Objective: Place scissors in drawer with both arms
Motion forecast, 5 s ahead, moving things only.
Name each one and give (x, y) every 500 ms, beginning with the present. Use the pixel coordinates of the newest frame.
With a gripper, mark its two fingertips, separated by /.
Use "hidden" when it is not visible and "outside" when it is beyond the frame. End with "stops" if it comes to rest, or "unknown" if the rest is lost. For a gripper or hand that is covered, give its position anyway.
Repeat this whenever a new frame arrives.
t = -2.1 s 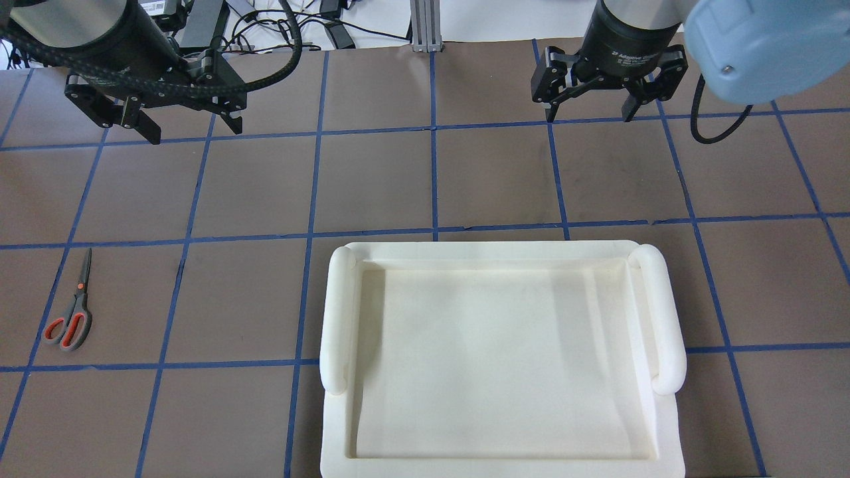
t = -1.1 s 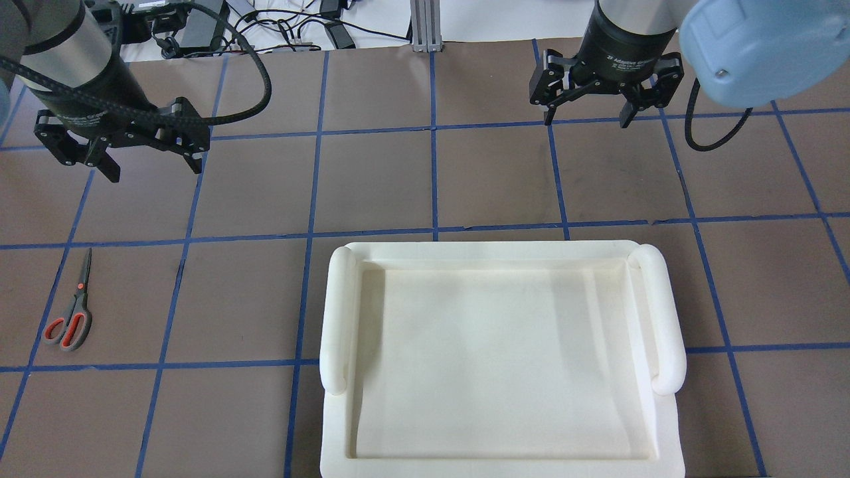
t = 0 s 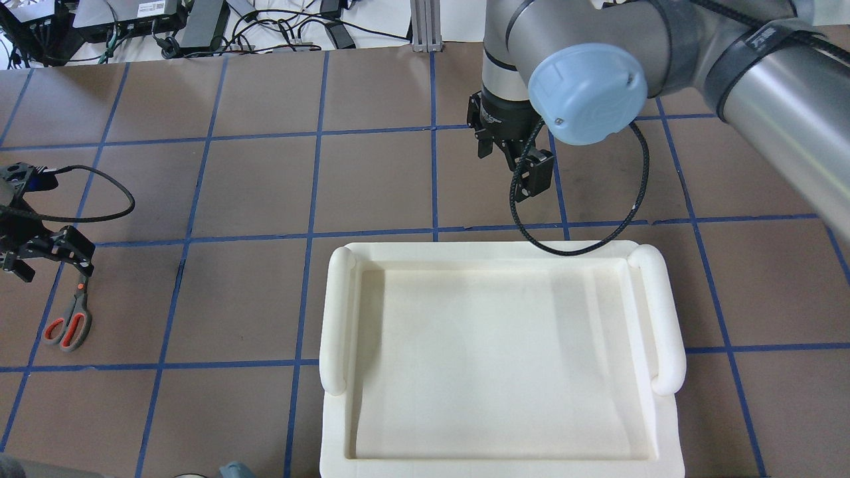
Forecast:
orange and grey scissors: (73, 308) (73, 308) (73, 308) (73, 308) (73, 308) (73, 308) (73, 308) (72, 308) (66, 299) (57, 278) (57, 237)
robot's left gripper: (37, 278)/(92, 273) (37, 289)/(86, 283) (55, 289)/(100, 282) (58, 295)/(101, 289) (61, 301)/(100, 296) (65, 302)/(100, 298) (75, 302)/(94, 300) (73, 300)/(90, 298) (69, 297)/(83, 295) (59, 276)/(73, 275) (58, 230)/(74, 228)
robot's right gripper: (489, 156)/(524, 196) (467, 187)/(486, 228) (462, 208)/(476, 247) (465, 220)/(478, 258) (466, 225)/(478, 263) (467, 228)/(479, 265) (468, 230)/(480, 266) (465, 232)/(477, 268) (464, 239)/(476, 275) (461, 233)/(475, 270) (457, 209)/(474, 246)

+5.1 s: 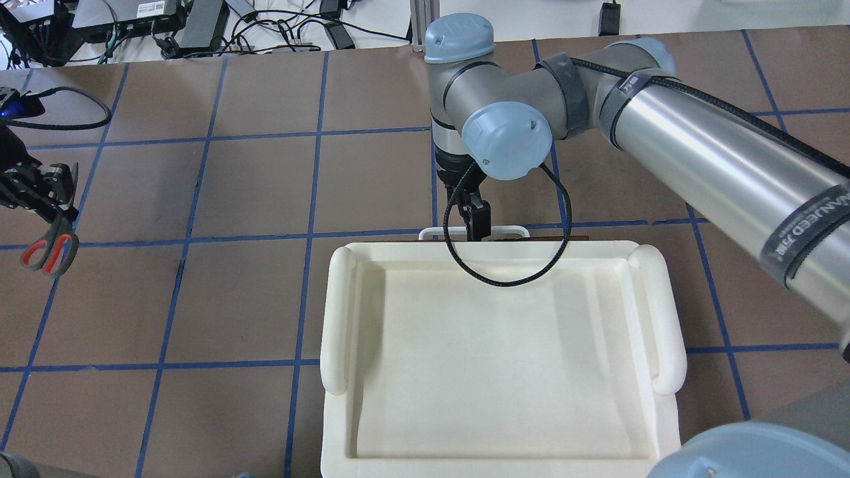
orange and grey scissors: (57, 230) (112, 180) (198, 170) (208, 173) (217, 176) stops
wooden drawer with white handle: (478, 292) (475, 276) (473, 265) (475, 257) (478, 249) (477, 240) (475, 235) stops
robot's left gripper: (60, 220)/(76, 219) (116, 166)/(135, 166) (201, 153)/(221, 154) (220, 153)/(240, 153) (219, 158)/(240, 159) stops
robot's right gripper: (457, 205)/(475, 243) (454, 186)/(474, 222) (451, 176)/(472, 212) (449, 168)/(470, 204) (455, 161)/(477, 195) (457, 153)/(479, 186) (453, 149)/(476, 182) stops

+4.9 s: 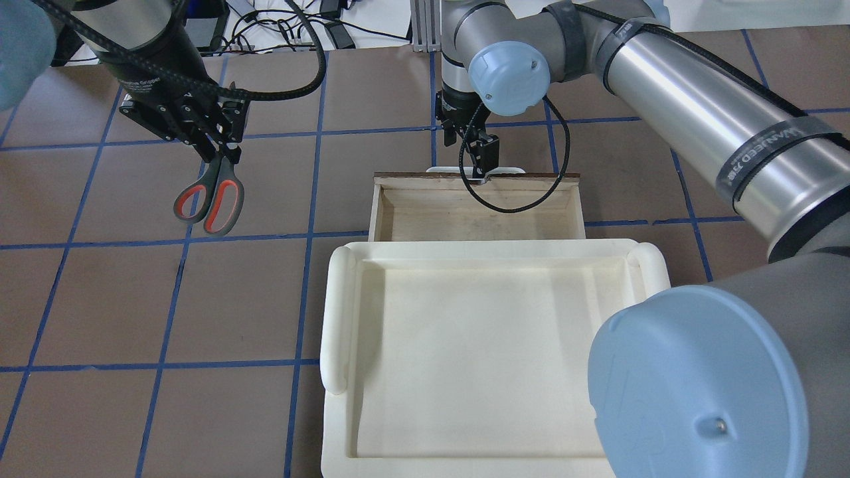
orange and grey scissors: (216, 177) (216, 177) (215, 179) (242, 178) (279, 177) (319, 178) (371, 192) (424, 206) (471, 219) (476, 227) (479, 236)
robot's left gripper: (216, 160)/(237, 160) (216, 160)/(237, 161) (222, 166)/(241, 171) (238, 163)/(248, 177) (279, 158)/(282, 174) (341, 169)/(342, 186) (428, 185)/(428, 202) (467, 200)/(468, 216) (477, 214)/(477, 229) (482, 226)/(482, 241) (481, 234)/(481, 249)
robot's right gripper: (453, 145)/(479, 177) (455, 125)/(485, 160) (505, 83)/(555, 109) (554, 63)/(616, 77) (561, 61)/(623, 66) (570, 67)/(636, 66) (573, 94)/(641, 90) (571, 105)/(638, 100) (585, 108)/(651, 104) stops

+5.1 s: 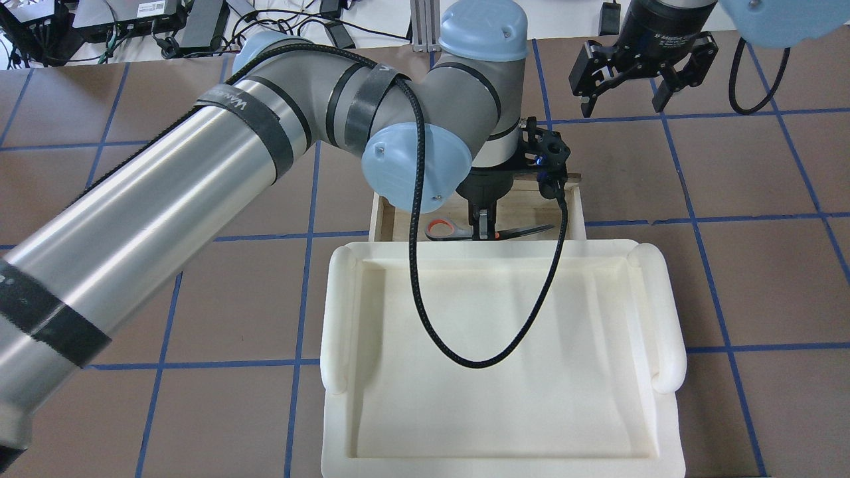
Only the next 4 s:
robot's left gripper: (481, 234)/(482, 250) (482, 219)/(484, 261) (467, 197)/(478, 245) (412, 147)/(452, 189) (311, 112)/(379, 134) (239, 122)/(312, 128) (196, 148)/(271, 142) stops

